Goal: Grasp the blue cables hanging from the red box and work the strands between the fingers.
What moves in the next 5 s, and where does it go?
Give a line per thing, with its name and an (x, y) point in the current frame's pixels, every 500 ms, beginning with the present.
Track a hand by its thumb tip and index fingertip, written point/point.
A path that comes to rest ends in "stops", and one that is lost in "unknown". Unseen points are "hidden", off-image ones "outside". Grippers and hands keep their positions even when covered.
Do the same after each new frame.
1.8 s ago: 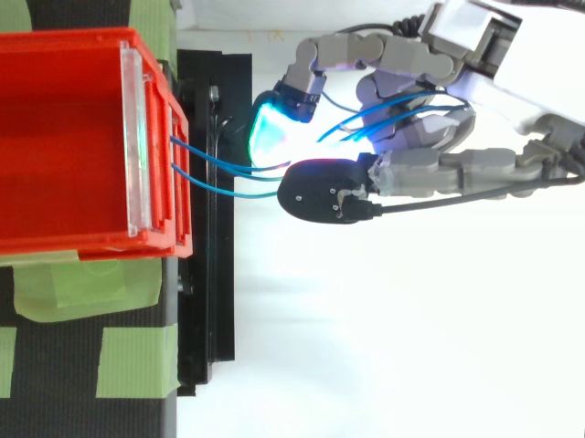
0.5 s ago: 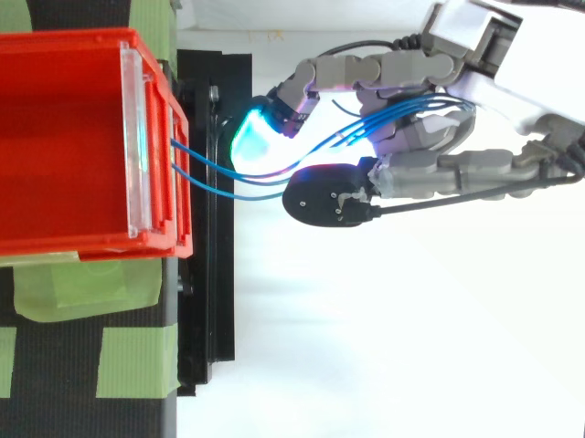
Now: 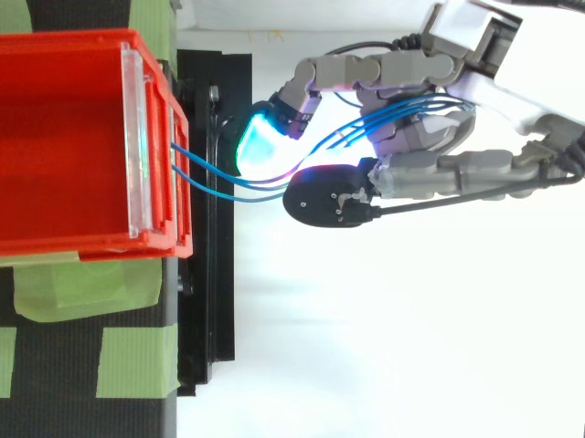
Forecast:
blue cables: (311, 158) (312, 165) (312, 172) (314, 176) (314, 173) (313, 170) (308, 151) (304, 134) (305, 142) (306, 151) (307, 159)
robot hand: (287, 193)/(250, 174) (288, 202)/(250, 186) (289, 210)/(250, 198) (290, 212)/(251, 201) (291, 207)/(256, 200) (292, 205)/(255, 203) (301, 177)/(265, 171) (310, 152)/(276, 138) (315, 162)/(288, 143) (321, 172)/(299, 149) (320, 185)/(308, 159)

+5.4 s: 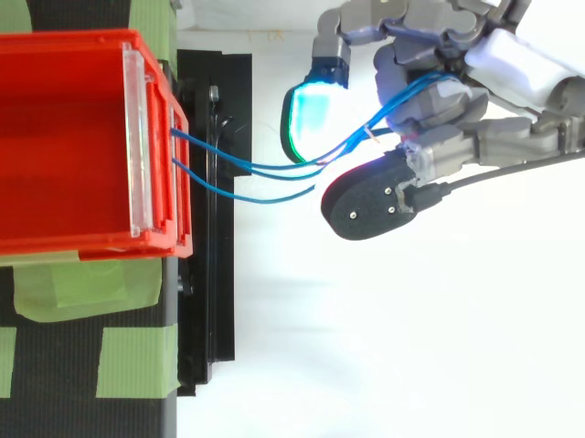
blue cables: (309, 162) (309, 173) (309, 177) (307, 191) (307, 197) (304, 201) (306, 204) (310, 206) (309, 217) (306, 231) (309, 235)
robot hand: (322, 202)/(310, 162) (319, 206)/(318, 175) (309, 212)/(316, 180) (303, 233)/(309, 195) (299, 249)/(311, 202) (291, 261)/(306, 207) (297, 269)/(308, 211) (308, 276)/(315, 214) (304, 293)/(309, 227) (297, 313)/(300, 242) (303, 328)/(306, 251)

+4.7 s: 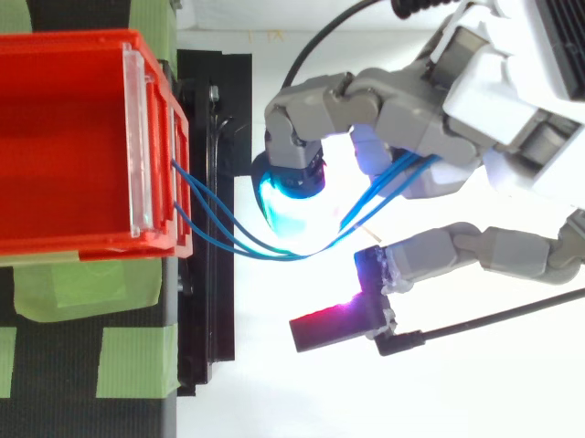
blue cables: (304, 237) (313, 234) (323, 224) (350, 186) (347, 235) (347, 269) (343, 269) (339, 270) (335, 273) stops
robot hand: (292, 320)/(293, 250) (311, 334)/(314, 252) (303, 356)/(306, 260) (324, 311)/(326, 219) (360, 409)/(335, 310) (386, 419)/(368, 344) (372, 399)/(364, 334) (360, 392)/(359, 330) (350, 393)/(352, 330) (345, 392)/(350, 329) (347, 385)/(354, 326)

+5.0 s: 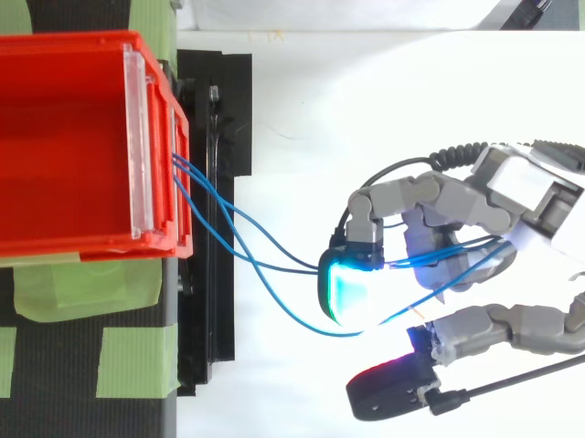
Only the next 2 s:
blue cables: (333, 271) (335, 260) (337, 249) (338, 243) (338, 243)
robot hand: (347, 385)/(354, 326) (355, 374)/(362, 319) (362, 363)/(371, 312) (367, 357)/(376, 308) (367, 357)/(376, 308)

